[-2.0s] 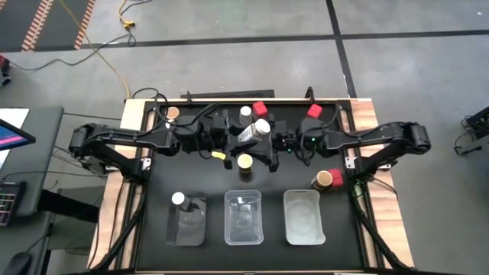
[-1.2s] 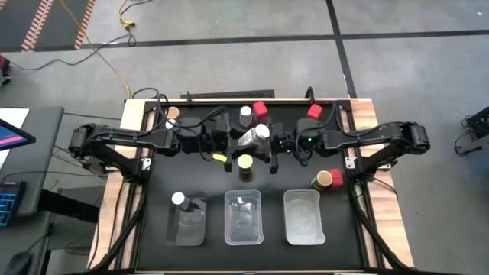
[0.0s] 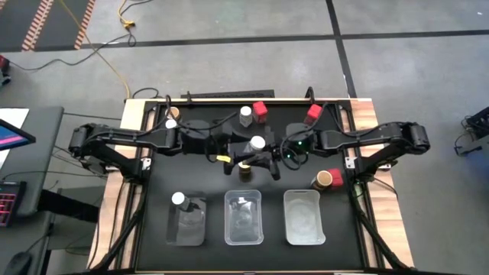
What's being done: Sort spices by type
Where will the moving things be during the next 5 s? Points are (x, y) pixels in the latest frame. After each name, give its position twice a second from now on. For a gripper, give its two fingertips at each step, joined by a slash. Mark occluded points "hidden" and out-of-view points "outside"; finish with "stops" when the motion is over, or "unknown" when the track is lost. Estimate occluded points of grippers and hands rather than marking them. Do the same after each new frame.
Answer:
white-capped spice bottle with pale label: (254, 147) (264, 163) (267, 166) (269, 167) (270, 169) (270, 168) (270, 168) (270, 167) (270, 166) (270, 164) (270, 162)
robot's left gripper: (251, 141)/(254, 156) (246, 149)/(250, 161) (247, 152)/(249, 165) (264, 154)/(265, 169) (271, 159)/(272, 173) (271, 161)/(272, 175) (271, 162)/(272, 174) (271, 163)/(272, 173) stops
robot's right gripper: (248, 164)/(247, 153) (264, 177)/(262, 166) (268, 179)/(267, 168) (272, 182)/(270, 172) (271, 182)/(269, 171) (271, 182)/(269, 171) (271, 182)/(269, 171) (271, 180)/(269, 169) (271, 179)/(270, 168) (273, 178)/(272, 166) (280, 177)/(279, 160)

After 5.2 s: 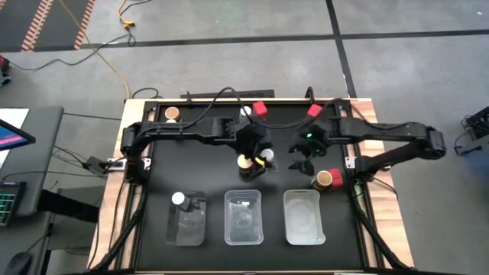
white-capped spice bottle with pale label: (270, 160) (242, 168) (209, 175) (194, 189) (193, 208) (194, 222) (192, 225) (192, 225) (192, 225) (194, 223) (195, 219)
robot's left gripper: (270, 156)/(271, 166) (241, 157)/(242, 169) (209, 172)/(209, 184) (192, 183)/(189, 195) (194, 201)/(191, 212) (195, 206)/(193, 217) (189, 212)/(186, 223) (190, 209)/(187, 220) (191, 207)/(188, 218) (197, 207)/(194, 219) (201, 206)/(199, 217)

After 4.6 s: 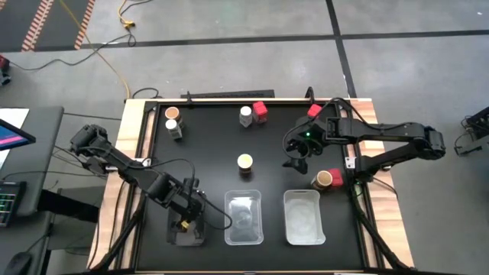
white-capped spice bottle with pale label: (195, 222) (196, 218) (196, 215) (196, 212) (196, 211) stops

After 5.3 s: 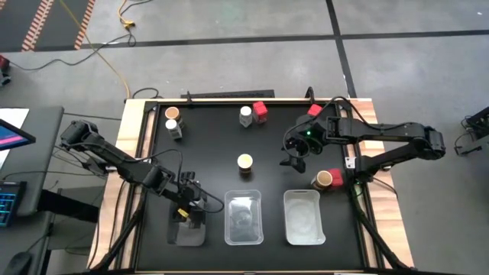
robot's left gripper: (199, 198)/(197, 209) (199, 198)/(197, 210) (200, 196)/(197, 210) (200, 195)/(197, 209) (200, 194)/(197, 208) (201, 193)/(198, 207) (201, 194)/(199, 208) (200, 189)/(198, 203) (199, 189)/(198, 203) (196, 185)/(194, 199) (193, 179)/(191, 194)

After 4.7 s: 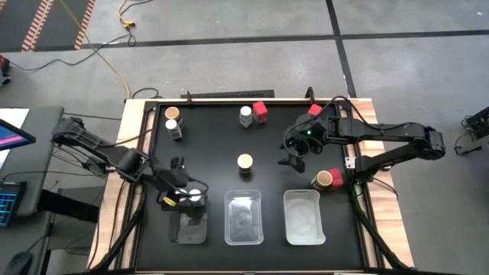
robot's left gripper: (194, 183)/(191, 197) (193, 173)/(193, 188) (192, 166)/(191, 181) (189, 158)/(188, 173) (189, 159)/(187, 173) (188, 159)/(188, 173) (200, 141)/(204, 153) (212, 119)/(220, 128) (217, 118)/(229, 131) (227, 123)/(236, 139) (247, 145)/(250, 164)
robot's right gripper: (278, 164)/(279, 149) (277, 164)/(278, 149) (268, 159)/(269, 143) (244, 150)/(248, 135) (232, 156)/(237, 141) (241, 153)/(247, 138) (278, 151)/(282, 137) (298, 153)/(302, 141) stops

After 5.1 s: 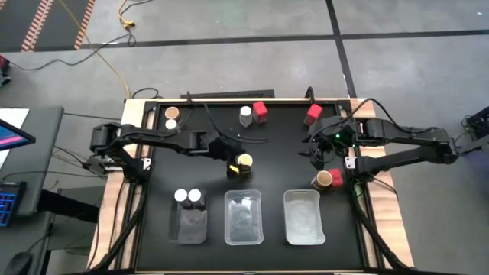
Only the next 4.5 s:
gold-lidded spice jar: (244, 166) (244, 166) (245, 165) (249, 161) (246, 166) (244, 172) (241, 186) (238, 201) (238, 205) (239, 207)
robot's left gripper: (248, 148)/(250, 167) (249, 155)/(250, 173) (247, 157)/(248, 170) (250, 148)/(252, 161) (246, 157)/(248, 172) (246, 164)/(247, 179) (242, 179)/(244, 195) (241, 195)/(243, 211) stops

